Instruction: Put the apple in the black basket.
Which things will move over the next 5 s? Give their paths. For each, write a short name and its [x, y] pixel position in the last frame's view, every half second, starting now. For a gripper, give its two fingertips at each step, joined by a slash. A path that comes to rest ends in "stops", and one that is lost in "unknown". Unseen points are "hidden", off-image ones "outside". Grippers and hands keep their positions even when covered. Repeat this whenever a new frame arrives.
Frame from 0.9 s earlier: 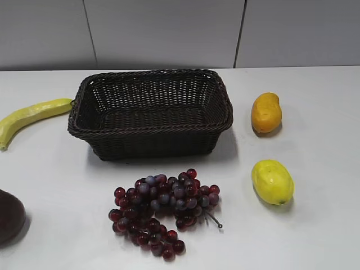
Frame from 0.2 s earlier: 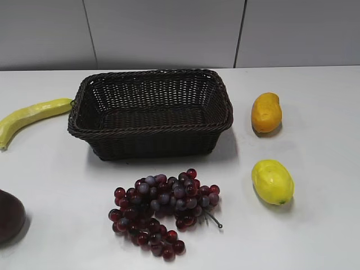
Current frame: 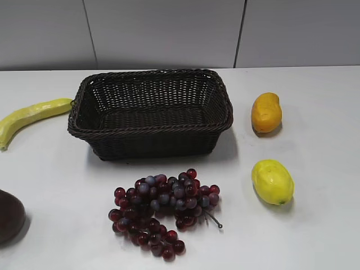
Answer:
dark red apple: [2, 217] [2, 217] [2, 217] [2, 217] [1, 216] [3, 165] [47, 46] [132, 84] [140, 95] [148, 105] [152, 110]
robot's left gripper: outside outside outside outside/[2, 212] outside/[8, 221] outside/[2, 199] [21, 38]/[51, 50] [120, 72]/[143, 87] [141, 101]/[161, 115] [140, 104]/[164, 119] [107, 41]/[135, 54]

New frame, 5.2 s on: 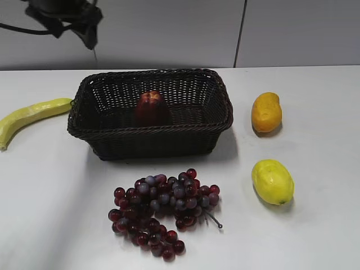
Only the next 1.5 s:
robot's left gripper: [62, 36]/[90, 47] outside outside outside

